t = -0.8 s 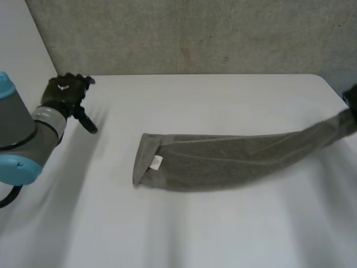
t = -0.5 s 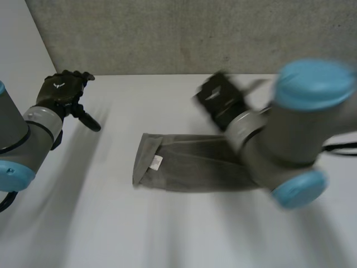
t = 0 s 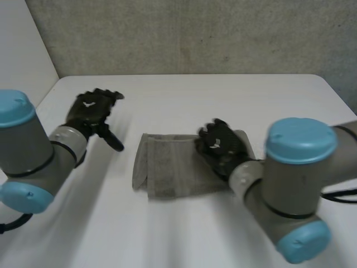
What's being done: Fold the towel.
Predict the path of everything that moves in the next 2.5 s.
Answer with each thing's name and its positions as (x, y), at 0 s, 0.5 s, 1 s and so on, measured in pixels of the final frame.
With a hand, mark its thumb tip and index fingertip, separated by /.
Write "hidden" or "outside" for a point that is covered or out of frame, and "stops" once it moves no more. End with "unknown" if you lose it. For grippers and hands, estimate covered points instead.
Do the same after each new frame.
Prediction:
gray towel: (195, 164) (188, 165) (182, 166) (184, 169) (183, 173) (182, 174)
left robot hand: (121, 149)/(123, 97) (124, 144)/(125, 89) (128, 140)/(128, 82) (160, 161)/(161, 107) (165, 184)/(164, 137) (143, 138)/(139, 75)
right robot hand: (202, 154)/(196, 142) (179, 152)/(168, 152) (156, 151)/(140, 162) (203, 164)/(188, 134) (213, 182)/(200, 138) (239, 128)/(236, 72)

